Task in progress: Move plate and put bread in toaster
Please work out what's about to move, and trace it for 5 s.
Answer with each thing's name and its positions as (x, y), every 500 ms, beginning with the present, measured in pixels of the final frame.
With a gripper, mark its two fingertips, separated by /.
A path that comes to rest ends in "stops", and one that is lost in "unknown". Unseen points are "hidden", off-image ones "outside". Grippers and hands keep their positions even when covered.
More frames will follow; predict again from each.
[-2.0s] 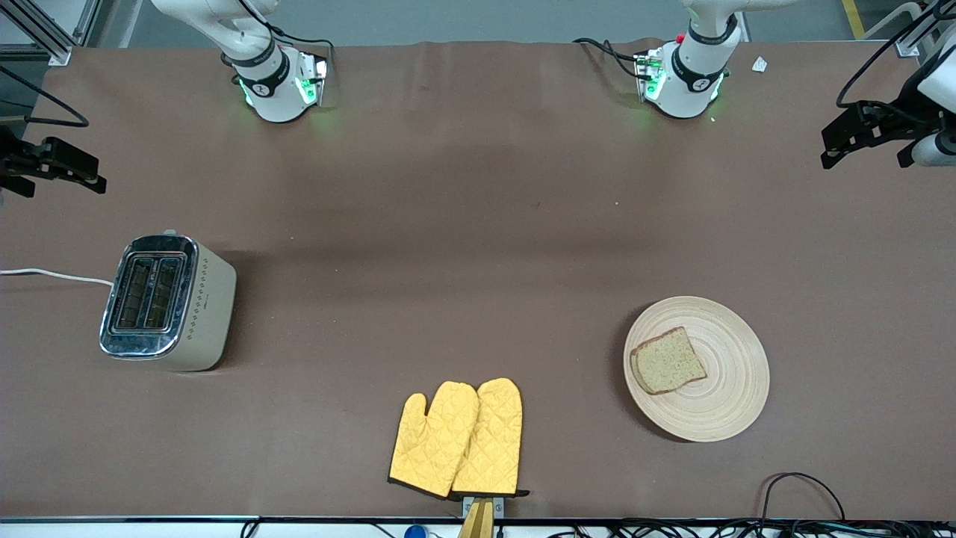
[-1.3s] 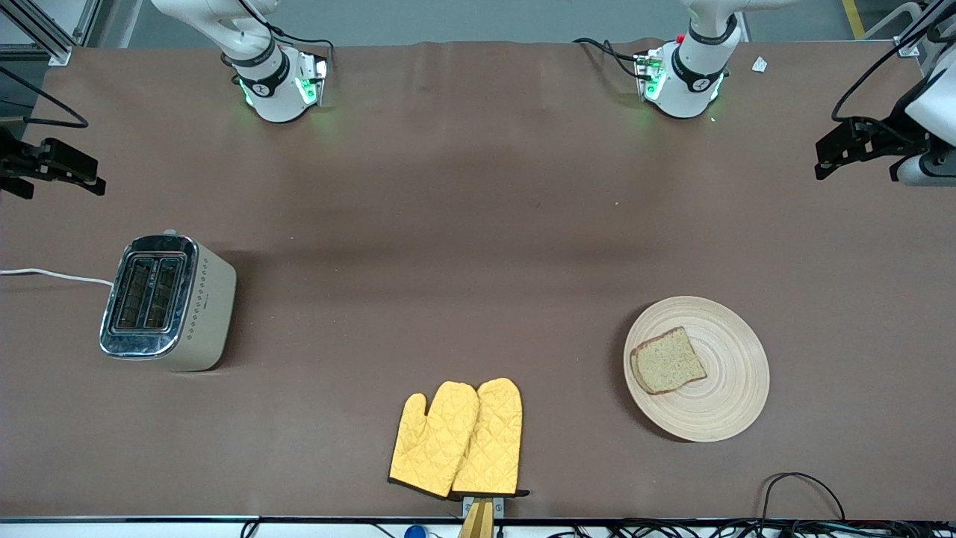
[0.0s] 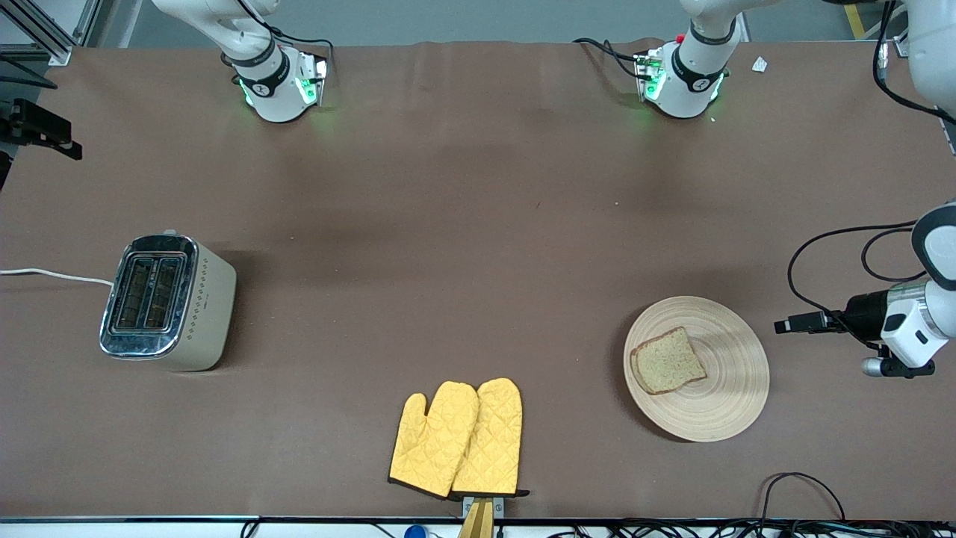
round wooden plate: (696, 369) (696, 369) (696, 369) (696, 369) (695, 369) (689, 368) (679, 365) (643, 352) (577, 332) (514, 316) (469, 300)
slice of bread: (668, 362) (668, 362) (668, 362) (668, 362) (666, 362) (659, 362) (648, 359) (612, 345) (547, 321) (486, 305) (444, 289)
robot's left gripper: (776, 328)/(806, 329) (767, 335)/(783, 334) (753, 346)/(763, 344) (748, 348)/(753, 346) (745, 347)/(747, 346) (741, 344)/(742, 343) (737, 336)/(738, 336) (718, 331)/(718, 332) (654, 317)/(654, 318) (578, 301)/(579, 302) (528, 282)/(529, 283)
robot's right gripper: (11, 163)/(79, 155) (36, 159)/(104, 147) (46, 158)/(111, 146) (60, 137)/(124, 122) (42, 158)/(108, 147) outside/(63, 148) outside/(52, 133) outside/(43, 132) outside/(38, 135) outside/(34, 142) outside/(33, 145)

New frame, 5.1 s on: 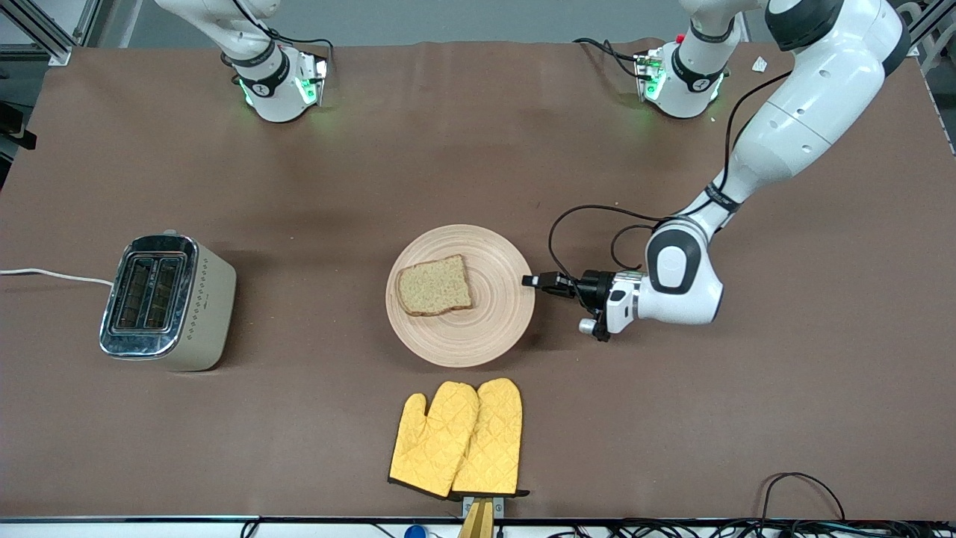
slice of bread: (435, 285) (430, 280) (426, 276) (426, 276) (426, 276) (426, 276) (426, 276) (426, 276) (426, 275) (388, 272) (287, 262)
robot's left gripper: (521, 279)/(523, 280) (505, 268)/(507, 269) (506, 269)/(508, 270) (505, 271)/(514, 275) (580, 322)/(592, 324) (679, 330)/(699, 327) (704, 281)/(740, 278) (755, 251)/(810, 247) (828, 229)/(894, 220) stops
robot's right gripper: outside/(33, 144) (57, 182)/(115, 182) (197, 261)/(245, 263) (296, 296)/(336, 300) (349, 286)/(384, 287) (370, 279)/(399, 281) (382, 274)/(407, 276) (384, 275)/(405, 277) (391, 279)/(402, 280) (383, 271)/(385, 271) (253, 254)/(256, 255)

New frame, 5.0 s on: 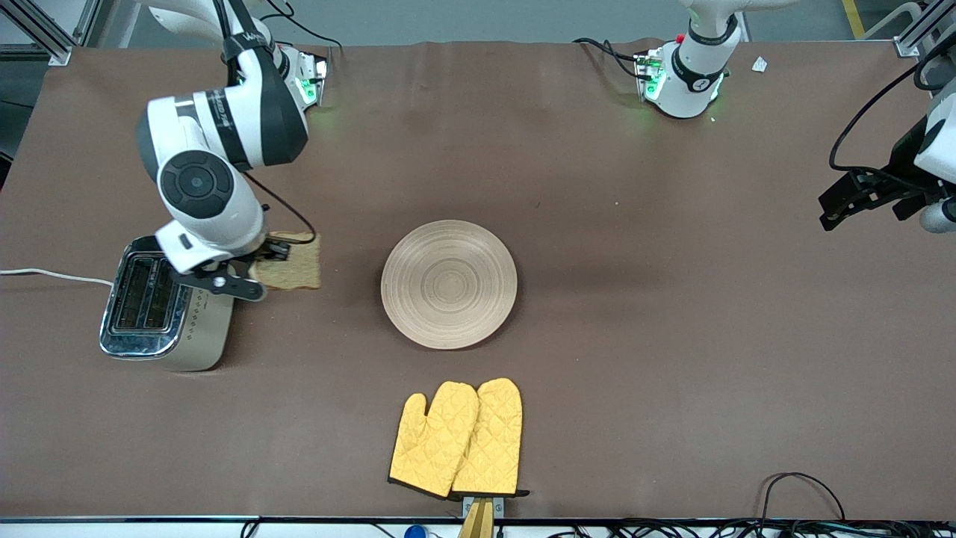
slice of bread: (287, 262) hidden (90, 293) (101, 296) (116, 299) (124, 300) hidden hidden hidden (155, 297) (155, 297)
robot's left gripper: (827, 225)/(893, 216) (820, 225)/(886, 217) (814, 227)/(880, 219) (807, 228)/(873, 221) (808, 228)/(873, 221) (817, 229)/(883, 221) (818, 228)/(884, 221) (816, 225)/(881, 219) (815, 221)/(882, 220) stops
robot's right gripper: (255, 254)/(258, 255) (128, 260)/(131, 261) (49, 271)/(53, 272) (64, 271)/(67, 273) (83, 272)/(86, 273) (97, 273)/(100, 274) (118, 279)/(121, 280) (129, 286)/(141, 291) (128, 264)/(179, 288) outside/(48, 251) outside/(10, 186)

